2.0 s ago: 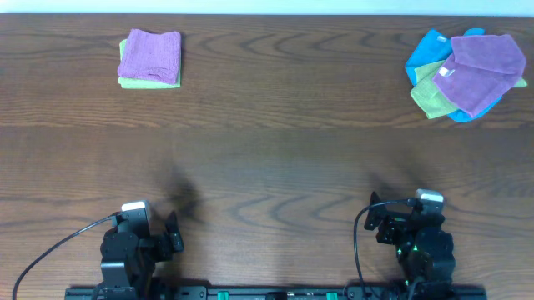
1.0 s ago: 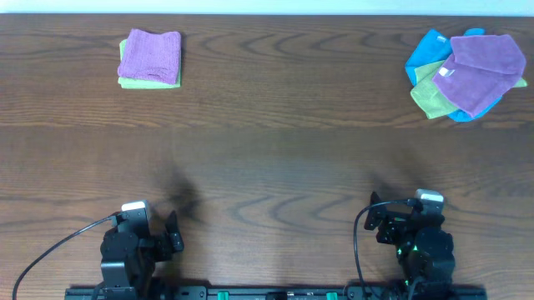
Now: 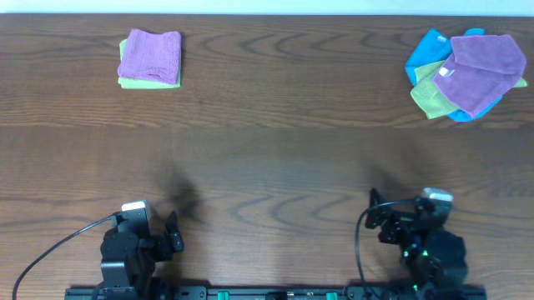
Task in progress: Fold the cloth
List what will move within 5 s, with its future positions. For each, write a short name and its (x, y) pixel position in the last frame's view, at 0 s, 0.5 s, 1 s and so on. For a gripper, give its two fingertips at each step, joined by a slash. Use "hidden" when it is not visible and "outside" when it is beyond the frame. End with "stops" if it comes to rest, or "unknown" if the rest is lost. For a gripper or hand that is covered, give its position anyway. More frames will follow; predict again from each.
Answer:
purple cloth with white tag: (480, 72) (480, 72) (480, 72) (480, 72) (480, 72) (480, 72) (480, 72) (481, 72) (482, 72) (453, 71) (308, 78)
robot's right gripper: (371, 191)/(410, 196) (411, 146)/(456, 167) (473, 96)/(513, 127) (441, 84)/(478, 106) (437, 63)/(478, 72) (409, 74)/(442, 87) (420, 70)/(458, 77) (435, 81)/(470, 87) (458, 82)/(458, 82) (436, 85)/(436, 85) (338, 11)/(338, 11)

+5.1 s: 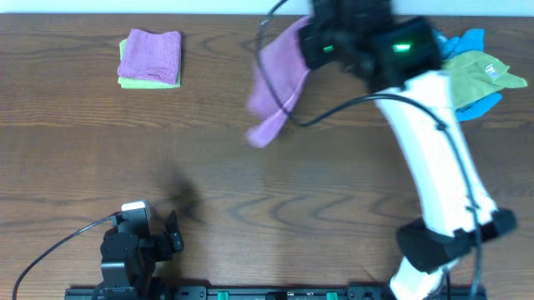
purple cloth with white tag: (279, 80) (304, 110) (305, 113) stops
robot's left gripper: (133, 220)/(174, 215) (133, 220)/(174, 215) (133, 220)/(174, 215) (133, 220)/(174, 215) (133, 220)/(174, 215) (154, 170)/(190, 175) (184, 120)/(210, 120) (220, 89)/(247, 77) (218, 130)/(246, 116) (240, 124)/(269, 110) (257, 111)/(272, 105)
robot's right gripper: (308, 30)/(308, 30) (332, 70)/(344, 67) (320, 109)/(362, 104) (340, 70)/(377, 77) (330, 69)/(363, 73) (331, 74)/(365, 78) (340, 72)/(377, 77) (369, 71)/(408, 88) (336, 97)/(373, 98) (336, 110)/(375, 111) (333, 110)/(373, 109)

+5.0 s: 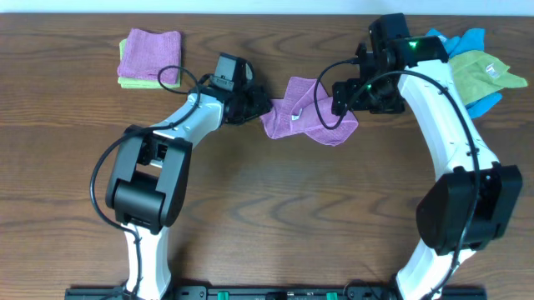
purple cloth with white tag: (308, 113) (307, 113) (306, 113) (306, 113) (306, 113) (306, 113) (305, 113) (306, 112) (306, 112) (297, 112) (297, 96)
robot's left gripper: (257, 111)/(272, 105) (263, 110)/(264, 110) (262, 110)/(263, 110) (260, 109)/(261, 109) (260, 109)/(260, 109) (260, 109)/(260, 109) (260, 109)/(261, 108) (261, 107)/(262, 107) (261, 107)/(262, 107) (250, 105)/(250, 105) (242, 73)/(243, 72)
robot's right gripper: (333, 110)/(373, 109) (337, 114)/(377, 113) (327, 139)/(360, 158) (310, 141)/(326, 166) (324, 138)/(334, 154) (337, 144)/(338, 145) (336, 140)/(336, 140) (327, 130)/(340, 146) (333, 143)/(335, 146) (329, 141)/(329, 141) (348, 94)/(348, 94)

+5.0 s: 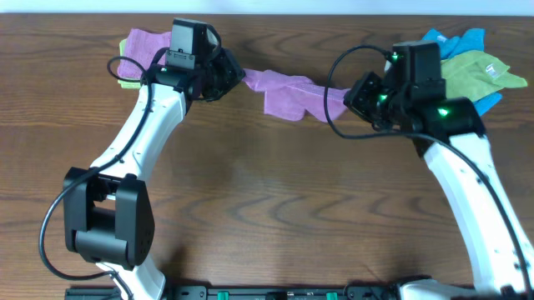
purple cloth with white tag: (296, 95) (314, 110) (331, 124) (335, 101) (342, 94) (346, 93) (348, 93) (347, 94) (335, 85) (321, 76) (298, 54)
robot's left gripper: (242, 73)/(242, 73) (232, 68)/(239, 58) (230, 93)/(245, 60) (249, 119)/(266, 84) (263, 114)/(276, 76) (298, 148)/(309, 113) (312, 126)/(317, 89) (312, 100)/(312, 93) (315, 84)/(315, 83) (271, 54)/(271, 53) (245, 19)/(245, 18)
robot's right gripper: (347, 95)/(347, 95) (352, 90)/(352, 90) (354, 85)/(354, 85) (361, 48)/(361, 48) (363, 40)/(363, 40) (367, 39)/(367, 39) (369, 43)/(369, 43) (369, 44)/(369, 44) (369, 43)/(369, 43) (367, 34)/(367, 34) (358, 20)/(358, 20)

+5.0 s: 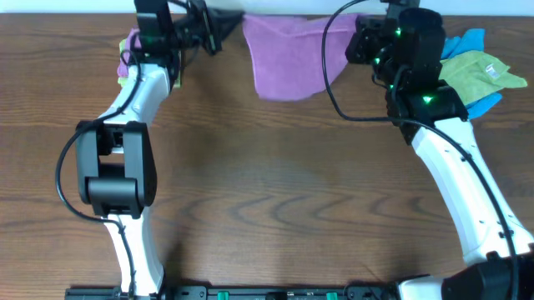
purple cloth with white tag: (296, 52) (297, 72) (295, 98) (296, 115) (299, 130) (304, 146) (306, 152) (306, 149) (303, 142) (301, 134) (301, 134)
robot's left gripper: (245, 15)/(244, 14) (256, 36)/(256, 35) (235, 96)/(235, 96) (247, 124)/(248, 124) (239, 162)/(240, 162) (246, 176)/(247, 176) (243, 186)/(244, 186) (246, 181)/(247, 181) (241, 153)/(242, 153) (244, 123)/(245, 123) (236, 146)/(253, 142)
robot's right gripper: (357, 18)/(357, 18) (352, 57)/(352, 57) (352, 77)/(352, 77) (343, 117)/(343, 117) (352, 154)/(352, 154) (344, 191)/(344, 191) (350, 206)/(350, 206) (350, 201)/(350, 201) (355, 173)/(355, 173) (359, 146)/(359, 146) (358, 145)/(358, 145)

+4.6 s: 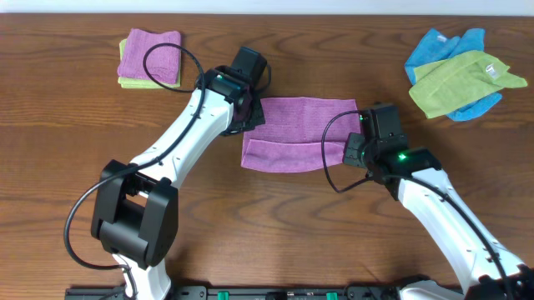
purple cloth with white tag: (301, 134) (301, 134) (301, 134) (301, 134) (302, 134) (302, 134) (302, 133) (302, 132) (301, 128) (301, 124) (302, 122)
robot's left gripper: (244, 124)/(245, 124) (240, 146)/(256, 142) (247, 145)/(261, 137) (251, 147)/(262, 137) (250, 151)/(260, 143) (257, 147)/(258, 147) (257, 139)/(258, 138) (258, 137)/(259, 137) (255, 126)/(256, 125) (260, 103)/(260, 102) (253, 93)/(254, 93)
robot's right gripper: (359, 146)/(359, 146) (358, 144)/(358, 144) (358, 144)/(358, 144) (358, 144)/(358, 144) (358, 144)/(358, 144) (358, 144)/(358, 144) (357, 144)/(357, 144) (357, 144)/(357, 144) (356, 135)/(356, 135) (356, 121)/(356, 121) (360, 114)/(360, 114)

